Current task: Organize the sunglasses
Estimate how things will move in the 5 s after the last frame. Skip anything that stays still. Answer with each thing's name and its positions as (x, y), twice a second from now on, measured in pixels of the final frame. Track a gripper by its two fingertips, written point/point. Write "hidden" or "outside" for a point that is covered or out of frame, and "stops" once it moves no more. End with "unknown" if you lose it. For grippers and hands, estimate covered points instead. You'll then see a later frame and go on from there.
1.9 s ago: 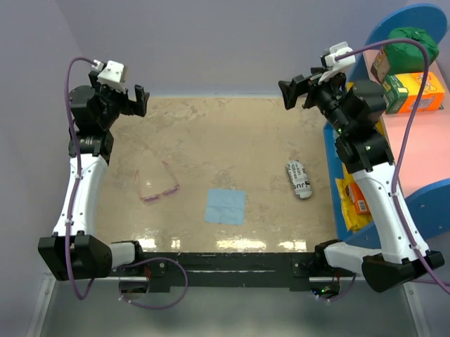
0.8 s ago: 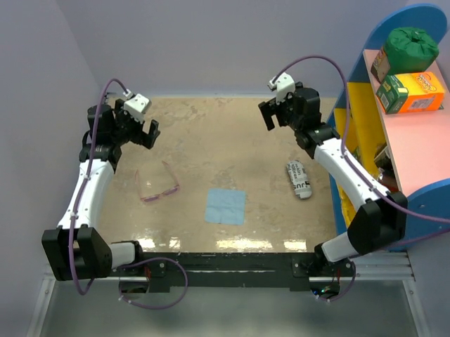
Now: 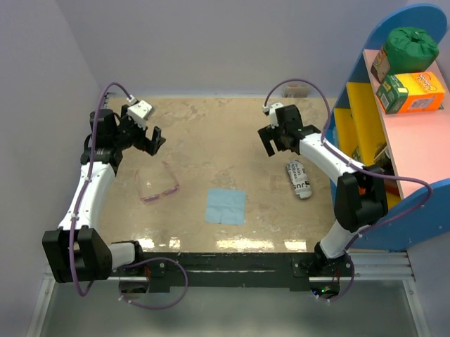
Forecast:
printed glasses case: (299, 179) (299, 179) (299, 179) (274, 163) (244, 144) (235, 146) (231, 147) stops
robot's left gripper: (145, 124)/(165, 139) (147, 126)/(167, 141) (148, 126)/(167, 141) (149, 129)/(168, 143) (149, 130)/(168, 144) (149, 129)/(168, 144) (149, 130)/(168, 145) (150, 130)/(168, 145) (152, 131)/(170, 146) stops
robot's right gripper: (271, 149)/(292, 139) (283, 173)/(304, 163) (288, 179)/(306, 171) (272, 168)/(285, 161) (231, 144)/(241, 135) (223, 153)/(235, 140) (227, 155)/(239, 142) (234, 148)/(237, 145) (229, 150)/(236, 143) (219, 150)/(232, 137) (220, 154)/(234, 142)

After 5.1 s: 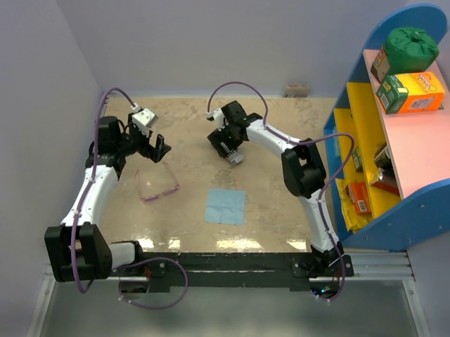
printed glasses case: (229, 149) (227, 150) (225, 151) (231, 116) (226, 126) (222, 134) stops
robot's left gripper: (153, 132)/(171, 147) (153, 132)/(171, 147) (156, 133)/(173, 148) (178, 122)/(189, 136) (212, 123)/(215, 137) (218, 125)/(219, 137) (219, 128)/(219, 138) stops
robot's right gripper: (221, 155)/(235, 143) (223, 156)/(234, 146) (223, 156)/(233, 147) (229, 122)/(237, 115) (222, 137)/(226, 129) (223, 142)/(225, 134) (224, 142)/(225, 134) (226, 140)/(226, 133) (228, 136)/(228, 131) (230, 134)/(230, 131) (234, 132)/(233, 129)

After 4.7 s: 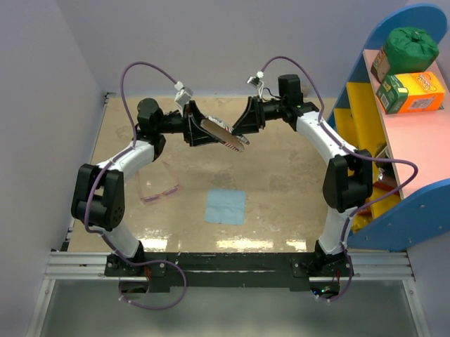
printed glasses case: (224, 133) (225, 137) (224, 135) (222, 129) (222, 124) (220, 127) (225, 141) (228, 149) (227, 145) (227, 142) (228, 141)
robot's left gripper: (219, 130)/(219, 140) (218, 137)/(214, 144) (217, 133)/(215, 141) (215, 127)/(216, 136) (207, 123)/(210, 133) (156, 116)/(167, 125) (140, 137)/(153, 148) (143, 146)/(155, 158) (145, 149)/(156, 163) (164, 147)/(171, 164) (172, 148)/(178, 165)
robot's right gripper: (233, 132)/(233, 129) (236, 128)/(238, 125) (237, 129)/(240, 123) (233, 136)/(234, 134) (234, 130)/(234, 129) (237, 123)/(238, 122) (240, 138)/(240, 137) (239, 136)/(239, 135) (238, 139)/(238, 127) (239, 134)/(245, 118) (234, 151)/(242, 137)

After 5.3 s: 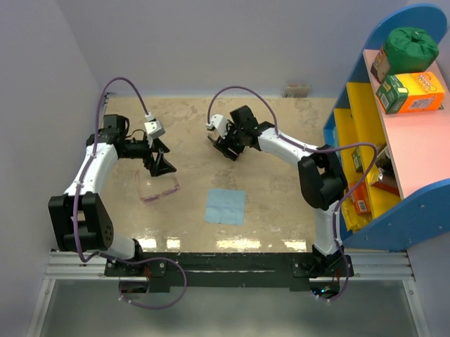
robot's left gripper: (170, 151)/(176, 168) (166, 150)/(174, 167) (167, 151)/(174, 168) (168, 152)/(174, 170) (169, 155)/(175, 172) (194, 170)/(196, 185) (206, 184)/(207, 195) (209, 189)/(210, 198) (210, 187)/(212, 195) stops
robot's right gripper: (226, 155)/(233, 142) (230, 154)/(236, 141) (235, 152)/(241, 139) (238, 150)/(244, 137) (239, 151)/(247, 137) (238, 184)/(244, 171) (243, 193)/(247, 185) (242, 195)/(245, 190) (241, 196)/(242, 193) stops

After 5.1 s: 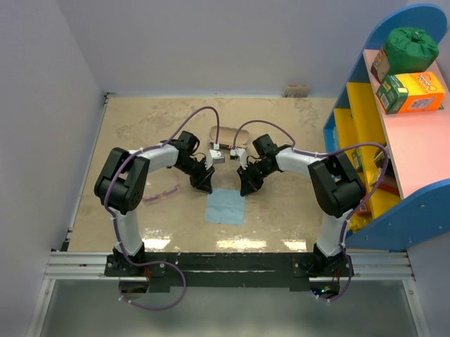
light blue cleaning cloth: (225, 206) (227, 198) (229, 188) (230, 183) (230, 185) (230, 188) stops
robot's left gripper: (212, 190)/(213, 192) (213, 188)/(213, 188) (215, 171)/(215, 171) (215, 171)/(215, 171) (216, 172)/(216, 172) (215, 178)/(215, 178) (215, 181)/(215, 181) (213, 186)/(213, 186) (214, 187)/(214, 187) stops
robot's right gripper: (241, 195)/(241, 194) (242, 189)/(242, 189) (244, 171)/(244, 171) (244, 171)/(244, 171) (244, 175)/(244, 175) (244, 177)/(244, 177) (243, 183)/(243, 183) stops

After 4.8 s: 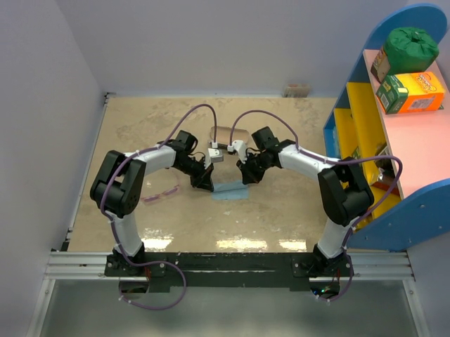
light blue cleaning cloth: (230, 190) (230, 191) (230, 191) (230, 191) (231, 192) (230, 192) (230, 192) (230, 192) (230, 192) (230, 186) (229, 177)
robot's left gripper: (214, 190)/(214, 190) (214, 190)/(214, 190) (214, 190)/(214, 191) (214, 190)/(214, 192) (214, 190)/(214, 195) (209, 177)/(212, 188) (212, 174)/(216, 183) (214, 181)/(215, 187) (215, 187)/(216, 188) (215, 187)/(215, 187) (214, 181)/(214, 181)

